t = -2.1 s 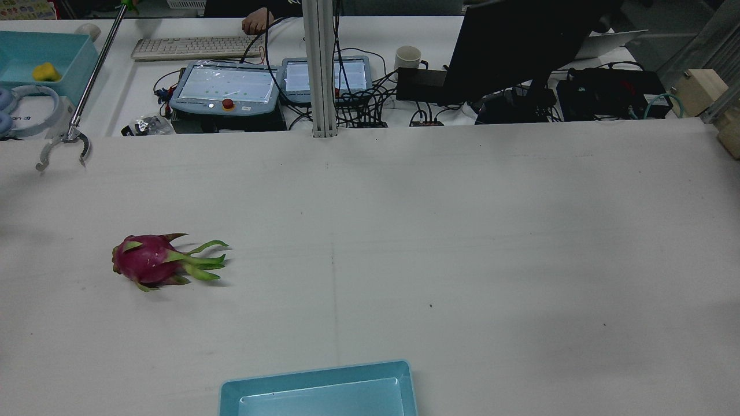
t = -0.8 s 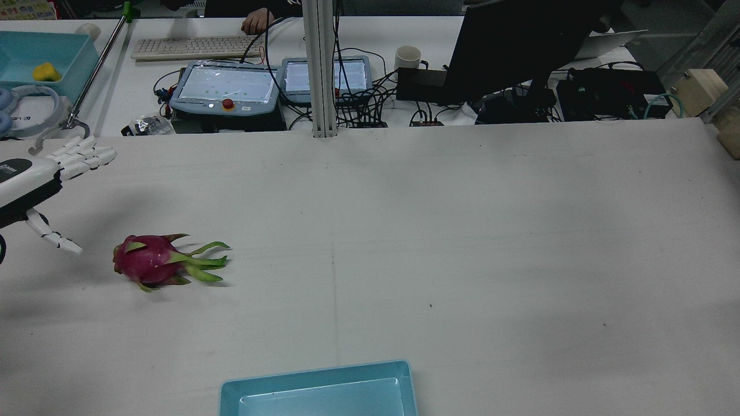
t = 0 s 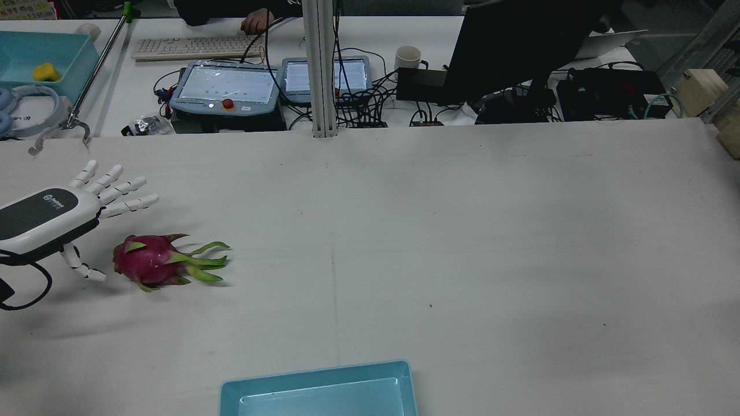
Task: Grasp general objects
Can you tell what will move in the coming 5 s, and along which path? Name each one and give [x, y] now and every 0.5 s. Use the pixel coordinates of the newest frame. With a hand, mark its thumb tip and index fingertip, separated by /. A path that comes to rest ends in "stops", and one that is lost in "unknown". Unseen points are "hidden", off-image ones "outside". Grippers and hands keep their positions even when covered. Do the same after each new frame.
pink dragon fruit: [162, 261] [162, 261] [162, 261] [162, 262] [162, 267] [166, 265] [171, 264] [175, 264] [177, 266] [185, 268] [189, 267]
white five-fingered robot hand: [104, 278]/[157, 198] [114, 287]/[165, 207] [122, 289]/[166, 212] [123, 292]/[144, 236] [123, 291]/[129, 243] [128, 277]/[145, 234] [134, 263]/[160, 226] [144, 256]/[182, 219] [158, 257]/[212, 214] [170, 258]/[227, 218] [176, 258]/[233, 217]

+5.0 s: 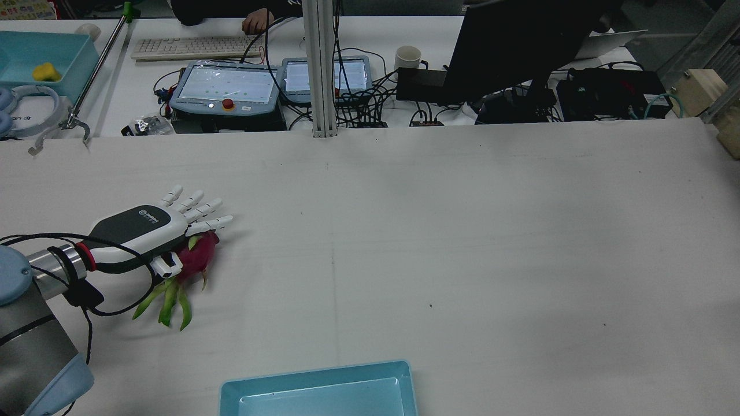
pink dragon fruit: [188, 267] [199, 267] [232, 272] [236, 270] [232, 269] [232, 269] [232, 269] [230, 269] [222, 267] [213, 265] [214, 265]
white five-fingered robot hand: [176, 257]/[232, 217] [185, 295]/[236, 215] [191, 288]/[239, 208] [206, 297]/[258, 214] [238, 316]/[293, 232] [236, 310]/[290, 226] [228, 305]/[283, 221] [225, 307]/[284, 222] [212, 304]/[284, 222] [206, 284]/[282, 222] [213, 284]/[279, 222]

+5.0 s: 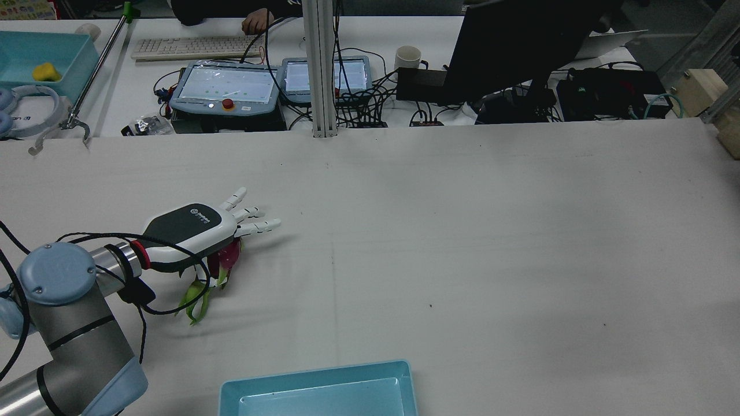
pink dragon fruit: [214, 265] [213, 272] [213, 270] [214, 270] [223, 275] [226, 280] stops
white five-fingered robot hand: [213, 284]/[280, 222] [224, 282]/[266, 236] [226, 274]/[263, 238] [228, 268]/[260, 240] [228, 267]/[245, 247] [232, 264]/[239, 246] [233, 271]/[252, 242] [230, 281]/[260, 237] [227, 291]/[269, 232] [224, 297]/[271, 232] [219, 297]/[265, 240]

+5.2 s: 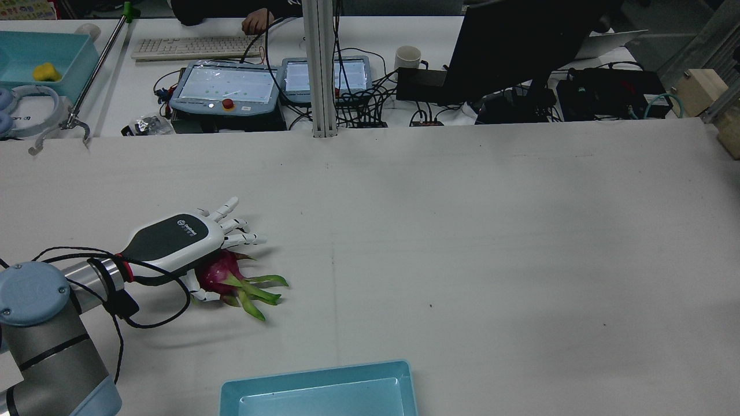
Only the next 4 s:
pink dragon fruit: [229, 278] [226, 281] [222, 281] [241, 278] [274, 275] [304, 279] [310, 324] [306, 374] [295, 408]
white five-fingered robot hand: [217, 297]/[262, 243] [212, 308]/[243, 252] [212, 309]/[232, 258] [237, 304]/[252, 257] [276, 299]/[289, 251] [310, 301]/[323, 252] [317, 347]/[333, 296] [312, 397]/[334, 351] [297, 412]/[331, 400]

